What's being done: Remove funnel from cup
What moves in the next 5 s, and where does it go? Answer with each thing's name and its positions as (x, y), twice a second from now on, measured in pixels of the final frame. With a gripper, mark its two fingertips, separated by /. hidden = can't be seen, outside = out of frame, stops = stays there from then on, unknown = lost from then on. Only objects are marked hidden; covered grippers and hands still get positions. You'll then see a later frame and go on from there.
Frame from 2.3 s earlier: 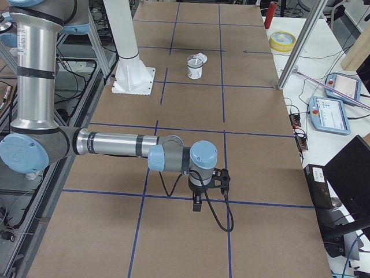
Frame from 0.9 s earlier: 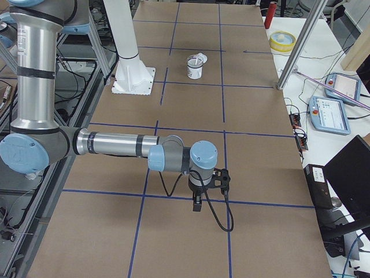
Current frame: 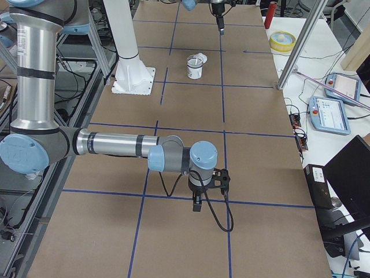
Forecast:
clear glass funnel: (195, 62) (195, 62) (195, 62) (195, 62) (195, 62) (195, 62) (195, 62) (195, 59) (196, 49) (218, 43) (239, 38)
robot's left gripper: (218, 33)/(220, 37) (206, 49)/(209, 56) (199, 59)/(202, 67) (198, 61)/(200, 68) (196, 63)/(198, 69) (195, 66)/(196, 70) (196, 68)/(196, 69) (196, 66)/(196, 67) (197, 52)/(198, 53) (218, 39)/(219, 39) (242, 33)/(242, 32)

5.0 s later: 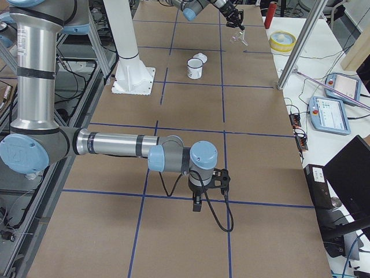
clear glass funnel: (239, 38) (245, 48) (245, 52) (243, 55) (242, 57) stops
robot's left gripper: (242, 32)/(242, 32) (249, 43)/(249, 43) (245, 50)/(245, 50) (244, 52)/(246, 50) (238, 50)/(247, 44) (224, 41)/(232, 42) (215, 37)/(217, 43) (208, 41)/(209, 48) (202, 49)/(203, 56) (201, 51)/(201, 57) (199, 54)/(199, 60)

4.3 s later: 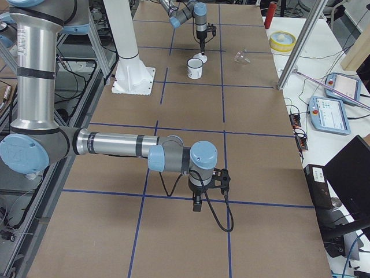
white lid with knob: (200, 58) (200, 58) (200, 58) (200, 58) (200, 58) (200, 58) (200, 58) (200, 58) (201, 54) (202, 50) (200, 54)
robot's left gripper: (201, 50)/(201, 57) (200, 52)/(200, 58) (198, 56)/(198, 61) (198, 55)/(198, 60) (198, 55)/(198, 60) (198, 55)/(198, 60) (199, 55)/(199, 59) (199, 56)/(199, 59) (200, 54)/(200, 57) (202, 45)/(202, 48) (201, 47)/(202, 49)

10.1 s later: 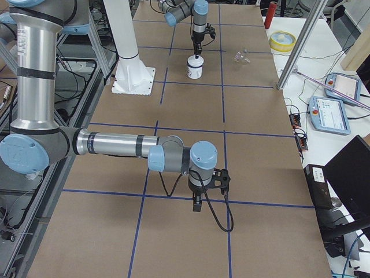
robot's left gripper: (194, 57)/(195, 60) (194, 58)/(195, 61) (193, 59)/(194, 62) (193, 53)/(195, 60) (207, 32)/(206, 39) (220, 3)/(218, 9) outside outside stops

